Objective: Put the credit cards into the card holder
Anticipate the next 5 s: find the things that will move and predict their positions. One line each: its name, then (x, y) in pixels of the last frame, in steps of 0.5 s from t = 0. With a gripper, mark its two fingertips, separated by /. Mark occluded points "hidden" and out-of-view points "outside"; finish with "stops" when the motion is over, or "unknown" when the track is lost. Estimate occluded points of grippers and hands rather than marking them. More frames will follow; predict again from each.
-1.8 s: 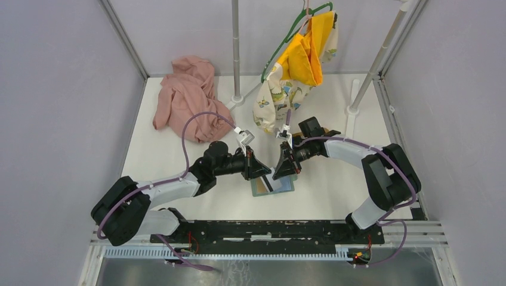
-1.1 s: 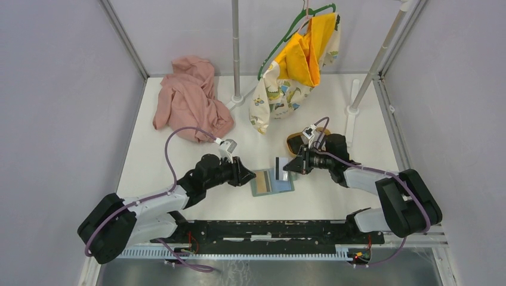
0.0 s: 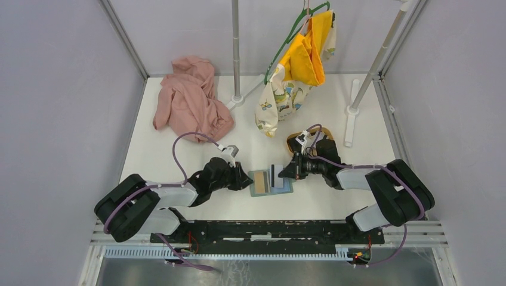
robot's right gripper: (279, 174)/(279, 174) (278, 176)/(278, 176) (278, 177)/(278, 177) (277, 177)/(277, 177) (276, 178)/(276, 178) (275, 179)/(275, 179) (275, 179)/(275, 179) (273, 181)/(273, 181) stops

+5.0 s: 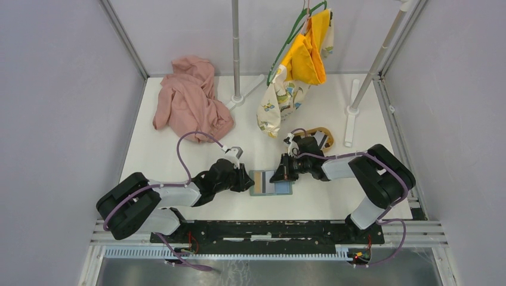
robot's left gripper: (251, 182)/(254, 182) (252, 181)/(255, 182) (251, 178)/(255, 179) (271, 185)/(271, 185) (283, 186)/(284, 186) (273, 183)/(279, 185) (269, 182)/(278, 184) (263, 179)/(275, 181) (253, 176)/(266, 179) (245, 168)/(259, 171) (244, 164)/(256, 167)
robot's right gripper: (271, 180)/(271, 180) (269, 180)/(269, 180) (268, 180)/(269, 180) (268, 180)/(269, 180) (268, 180)/(269, 181) (268, 180)/(269, 180) (266, 178)/(270, 179) (266, 175)/(273, 175) (271, 178)/(276, 175) (278, 178)/(279, 171) (281, 180)/(281, 180)

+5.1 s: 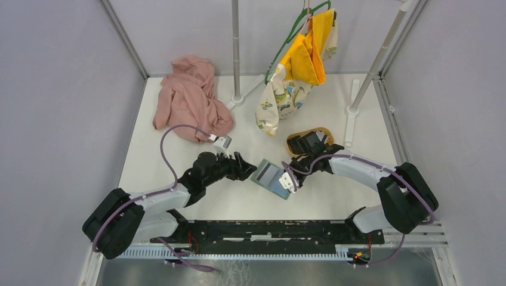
robot's left gripper: (245, 164)/(256, 167) (249, 168)/(256, 170) (255, 171)/(260, 172) (254, 169)/(259, 170) (245, 164)/(254, 166) (246, 169)/(256, 170) (247, 169)/(256, 169) (256, 172)/(266, 171) (257, 172)/(268, 172) (258, 172)/(269, 172) (255, 168)/(268, 169)
robot's right gripper: (279, 178)/(279, 178) (277, 176)/(277, 176) (273, 170)/(273, 170) (271, 171)/(271, 171) (272, 168)/(272, 167) (274, 168)/(274, 167) stops

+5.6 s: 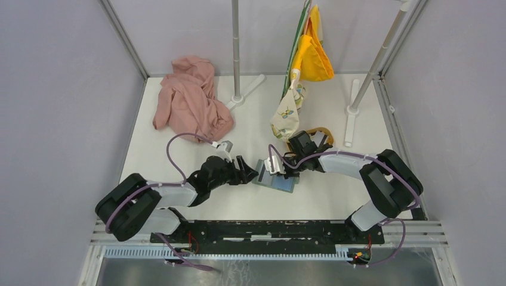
green card holder: (275, 176) (276, 176) (277, 176) (279, 177) (279, 177) (278, 178) (281, 179) (286, 180) (290, 181) stops
robot's left gripper: (246, 173)/(257, 173) (259, 176)/(265, 175) (261, 172)/(261, 172) (260, 172)/(262, 172) (270, 175)/(270, 175) (265, 176)/(265, 176) (270, 176)/(270, 176) (284, 180)/(284, 180) (280, 177)/(280, 177) (280, 179)/(280, 179) (289, 183)/(296, 187)
robot's right gripper: (277, 175)/(277, 175) (275, 173)/(275, 173) (278, 173)/(277, 172) (287, 176)/(285, 170) (296, 186)/(290, 177) (300, 187)/(296, 181) (303, 189)/(302, 188) (301, 182)/(301, 182) (305, 190)/(305, 190) (301, 187)/(301, 187) (300, 183)/(300, 183)

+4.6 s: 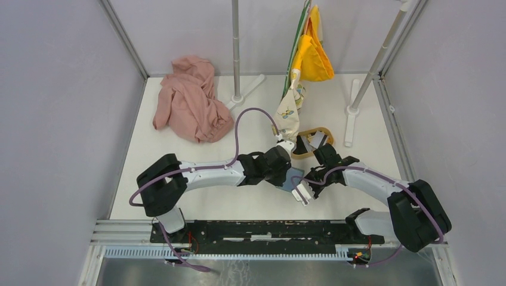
green card holder: (290, 180) (292, 179) (293, 179) (290, 176) (279, 179) (278, 183) (277, 185) (279, 189) (280, 191) stops
robot's left gripper: (283, 179)/(285, 180) (290, 182)/(297, 186) (291, 183)/(292, 184) (281, 181)/(286, 184) (263, 175)/(271, 176) (264, 169)/(274, 174) (271, 169)/(278, 174) (270, 177)/(270, 177) (266, 182)/(268, 183) (277, 180)/(277, 180) (278, 188)/(278, 188)
robot's right gripper: (300, 186)/(300, 186) (302, 183)/(302, 182) (298, 176)/(298, 176) (294, 173)/(294, 173) (282, 177)/(282, 176) (282, 183)/(281, 181) (283, 184)/(282, 183) (286, 182)/(285, 180) (292, 175)/(289, 162) (294, 174)/(295, 164) (294, 180)/(295, 172)

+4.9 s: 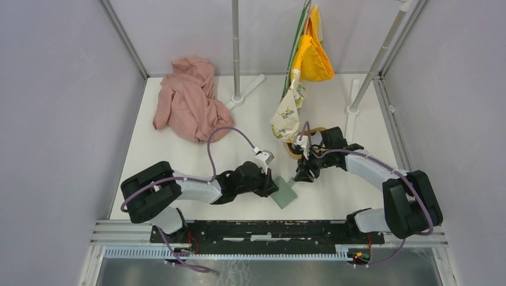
robot's right gripper: (294, 179)/(296, 171) (293, 180)/(294, 177) (292, 178)/(292, 178) (287, 175)/(287, 175) (286, 182)/(286, 182) stops

